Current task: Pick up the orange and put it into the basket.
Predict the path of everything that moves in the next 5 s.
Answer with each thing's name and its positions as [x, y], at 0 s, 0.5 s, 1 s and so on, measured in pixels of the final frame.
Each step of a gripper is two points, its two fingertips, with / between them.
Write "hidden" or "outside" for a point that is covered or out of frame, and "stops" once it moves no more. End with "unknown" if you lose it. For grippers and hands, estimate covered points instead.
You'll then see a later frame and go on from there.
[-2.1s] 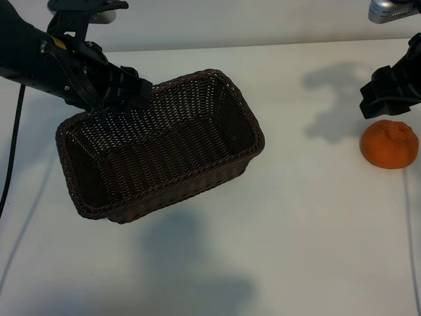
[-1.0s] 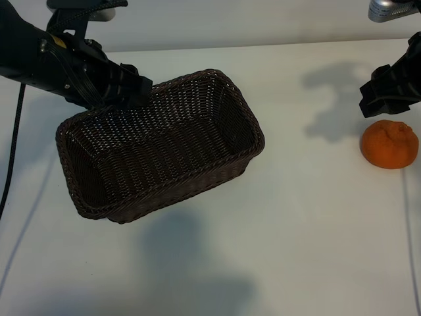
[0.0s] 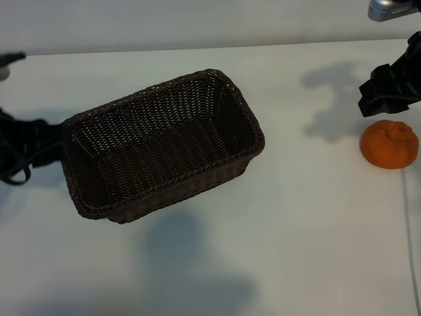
dark brown wicker basket: [160, 145] [166, 142] [172, 139] [176, 138] [176, 138] [176, 139] [186, 135] [184, 116] [203, 109] [225, 119] [225, 128]
robot's left gripper: [27, 156]/[62, 150] [41, 176]/[72, 167] [62, 160]/[91, 148] [81, 165]/[107, 153] [86, 163]/[112, 152] [98, 165]/[106, 162] [112, 163]/[119, 160] [95, 130]/[102, 127] [112, 95]/[118, 92] [155, 121]/[161, 120] [155, 126]/[162, 124]
robot's right gripper: [366, 109]/[399, 99] [360, 108]/[393, 100] [360, 108]/[393, 100] [360, 108]/[393, 100] [360, 108]/[393, 100] [360, 108]/[393, 100] [360, 108]/[393, 100] [360, 109]/[393, 101] [361, 110]/[393, 102] [362, 114]/[394, 106] [362, 116]/[394, 108]

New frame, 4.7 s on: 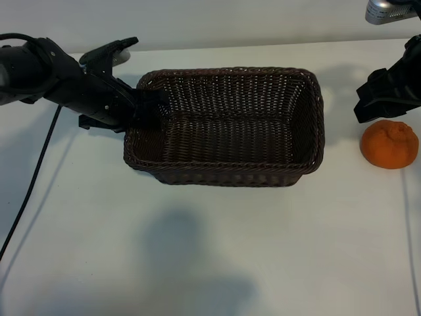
robot's left gripper: [155, 126]/[162, 124] [153, 127]/[163, 124] [144, 122]/[173, 114] [116, 110]/[149, 106] [29, 90]/[68, 94] outside outside outside outside outside outside
robot's right gripper: [362, 115]/[394, 107] [362, 116]/[394, 108] [362, 116]/[394, 108] [362, 117]/[394, 109] [362, 117]/[394, 109] [362, 118]/[394, 110] [362, 118]/[395, 110] [363, 99]/[396, 92] [370, 113]/[401, 107] [378, 120]/[410, 114] [393, 116]/outside

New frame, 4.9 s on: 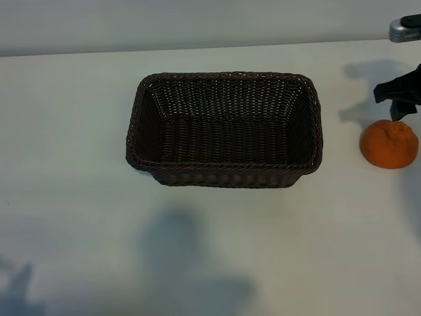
orange: [389, 144] [389, 145] [390, 147] [396, 125] [403, 103] [353, 96] [303, 89] [268, 120] [251, 137] [247, 138] [247, 139]
robot's right gripper: [396, 116]/outside [385, 134]/[415, 131] [390, 150]/[396, 149] [395, 133]/[399, 133] [406, 100]/[411, 99] [382, 92]/[386, 92] [308, 81]/[312, 79] [261, 113]/[265, 111] [251, 133]/[256, 131] [228, 105]/[256, 92] [300, 61]/[329, 51]

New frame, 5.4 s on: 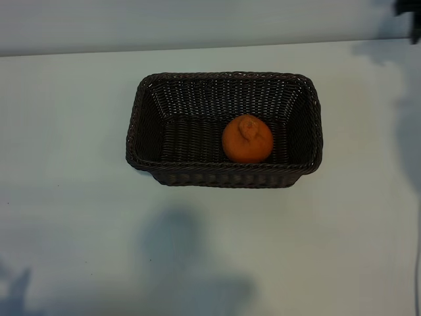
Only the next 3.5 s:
robot's right gripper: [414, 39]/outside outside outside outside outside outside outside outside

